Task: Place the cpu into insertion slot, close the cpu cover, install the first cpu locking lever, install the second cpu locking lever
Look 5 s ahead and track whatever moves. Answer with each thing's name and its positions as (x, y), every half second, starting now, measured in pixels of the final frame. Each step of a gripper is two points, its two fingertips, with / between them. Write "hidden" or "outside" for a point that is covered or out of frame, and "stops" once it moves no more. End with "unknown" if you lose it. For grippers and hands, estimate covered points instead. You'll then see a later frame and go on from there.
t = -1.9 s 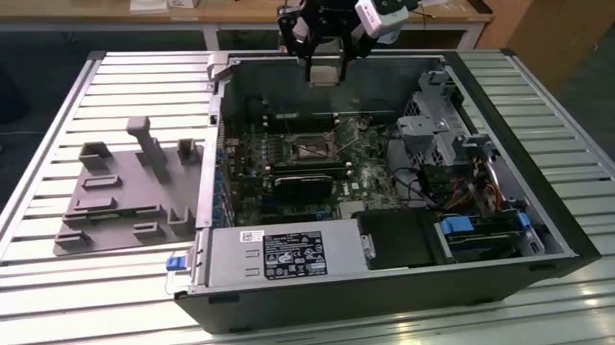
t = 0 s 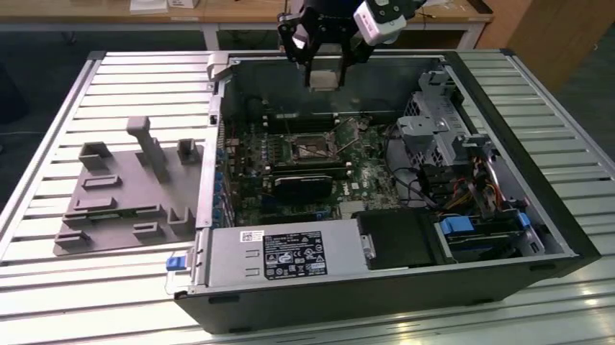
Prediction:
silver cpu chip: (324, 80) (323, 85) (323, 89) (323, 92) (323, 94) (323, 97) (323, 100) (323, 101) stops
gripper: (337, 89)/(309, 89) (336, 94)/(309, 94) (335, 98)/(308, 98) (335, 100)/(308, 99) (335, 103)/(309, 101) (336, 106)/(309, 103) (336, 109)/(310, 104) (337, 111)/(311, 105) stops

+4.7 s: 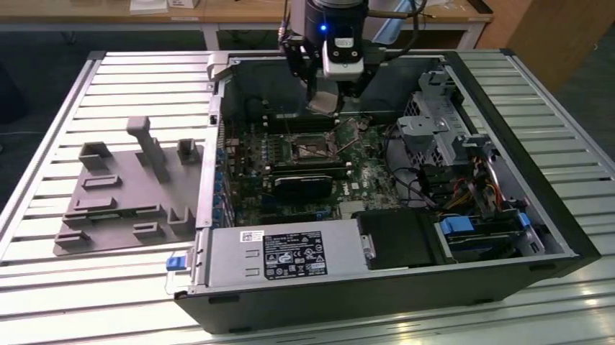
silver cpu chip: (325, 103) (325, 105) (325, 106) (325, 107) (325, 109) (325, 110) (325, 112) stops
gripper: (337, 114)/(314, 105) (337, 116)/(314, 106) (337, 118)/(315, 107) (337, 119)/(316, 108) (337, 121)/(317, 108) (337, 122)/(318, 109) (337, 124)/(319, 110) (337, 126)/(320, 111) (336, 128)/(321, 112) stops

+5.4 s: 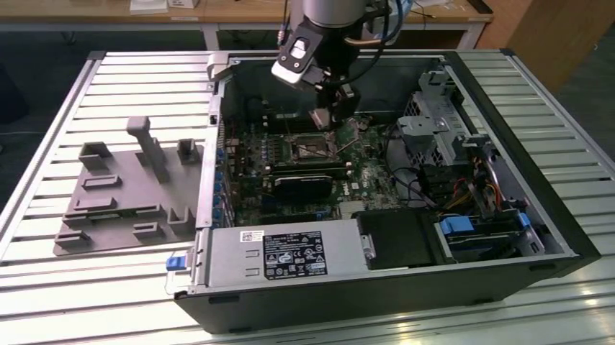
silver cpu chip: (326, 117) (326, 118) (325, 119) (325, 121) (324, 123) (323, 125) (322, 127) (321, 129) (319, 131) stops
gripper: (334, 132)/(324, 115) (333, 134)/(325, 116) (332, 135)/(326, 117) (331, 137)/(328, 119) (328, 139)/(326, 121) (327, 141)/(323, 123) (325, 143)/(321, 125) (323, 146)/(318, 128) stops

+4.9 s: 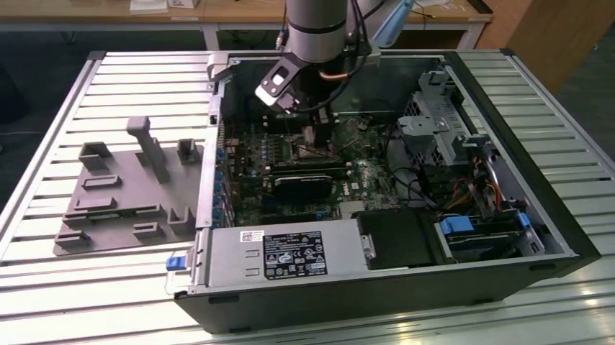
silver cpu chip: (317, 134) (317, 136) (317, 139) (316, 141) (316, 142) (316, 143) (314, 144) stops

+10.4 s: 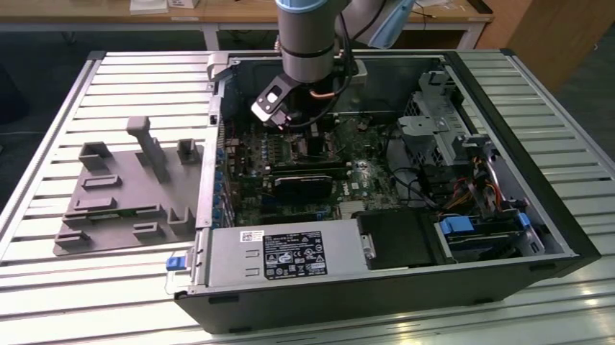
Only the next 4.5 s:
gripper: (313, 160)/(310, 141) (313, 158)/(310, 139) (313, 157)/(310, 137) (313, 157)/(310, 137) (313, 156)/(310, 139) (313, 153)/(311, 143) (312, 149)/(312, 147) stops

